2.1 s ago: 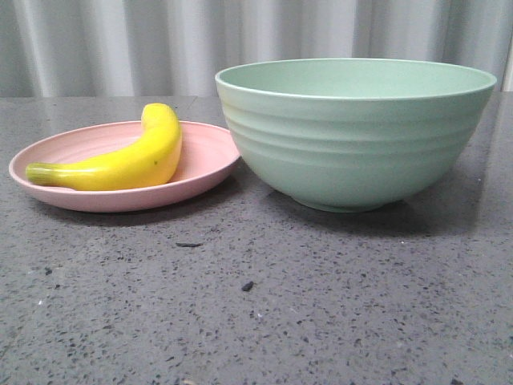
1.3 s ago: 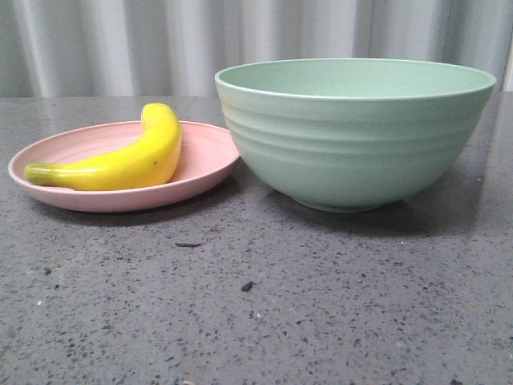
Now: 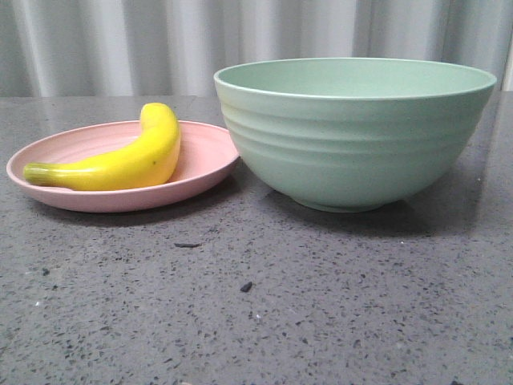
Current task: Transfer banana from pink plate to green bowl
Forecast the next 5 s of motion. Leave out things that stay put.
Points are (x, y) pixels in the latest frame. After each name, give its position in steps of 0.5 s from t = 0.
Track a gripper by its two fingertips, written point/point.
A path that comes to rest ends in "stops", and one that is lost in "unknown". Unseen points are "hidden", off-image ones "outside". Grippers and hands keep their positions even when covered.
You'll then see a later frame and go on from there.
yellow banana: (124, 159) (124, 159) (124, 159) (124, 159) (124, 159) (124, 159) (124, 159) (124, 159) (125, 159) (126, 159) (191, 109)
left gripper: outside outside outside outside outside outside outside (165, 173)/(133, 152) (163, 178)/(134, 155) (161, 183)/(135, 158) (238, 135)/(203, 107)

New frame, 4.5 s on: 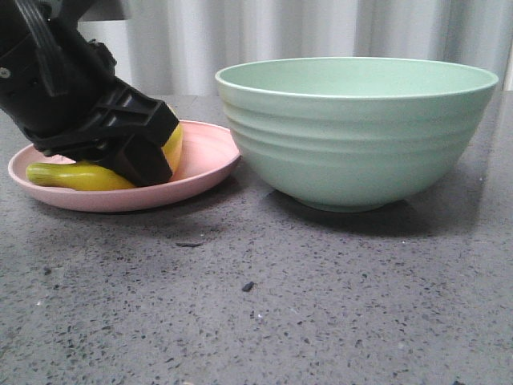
yellow banana: (126, 159) (191, 109) (257, 60) (284, 47) (308, 48) (360, 47) (349, 71) (338, 95) (336, 105) stops
left gripper: (161, 183)/(135, 158) (238, 135)/(203, 107) (316, 88)/(271, 56) (345, 75)/(298, 42) outside outside outside outside outside outside outside

